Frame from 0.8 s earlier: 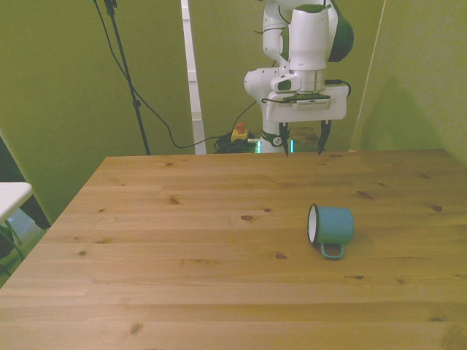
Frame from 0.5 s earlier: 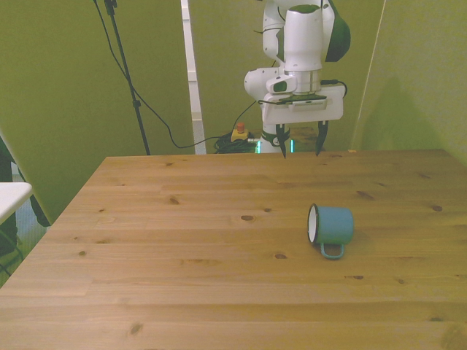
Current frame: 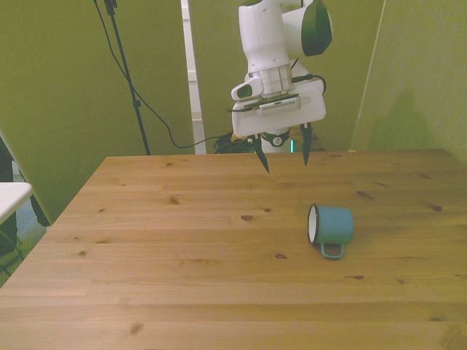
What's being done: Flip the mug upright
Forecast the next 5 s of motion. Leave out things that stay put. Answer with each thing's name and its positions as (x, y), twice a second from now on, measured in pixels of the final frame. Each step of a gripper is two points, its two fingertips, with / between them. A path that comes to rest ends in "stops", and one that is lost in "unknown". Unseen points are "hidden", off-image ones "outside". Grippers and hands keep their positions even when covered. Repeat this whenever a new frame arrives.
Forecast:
blue enamel mug: (331, 227) (331, 227) (331, 227) (331, 227) (331, 227) (331, 228) (333, 228) (343, 229) (353, 229) (352, 221) (347, 166)
gripper: (269, 169)/(303, 162) (293, 204)/(329, 191) (310, 217)/(343, 199) (321, 222)/(351, 200) (330, 222)/(358, 197) (336, 220)/(362, 193) (340, 222)/(365, 194) (347, 221)/(367, 198) (355, 217)/(364, 208) (363, 209)/(363, 209) (369, 159)/(369, 159)

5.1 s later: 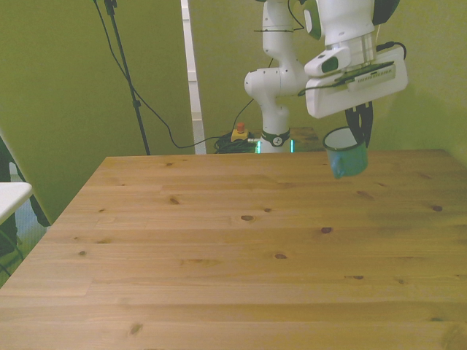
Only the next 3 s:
blue enamel mug: (346, 152) (287, 139) (270, 165) (266, 187) (269, 190) (272, 193) (274, 195)
gripper: (366, 148)/(366, 148) (310, 138)/(310, 138) (287, 164)/(288, 164) (283, 187)/(283, 187) (287, 196)/(287, 196) (290, 196)/(290, 196) (290, 175)/(301, 176)

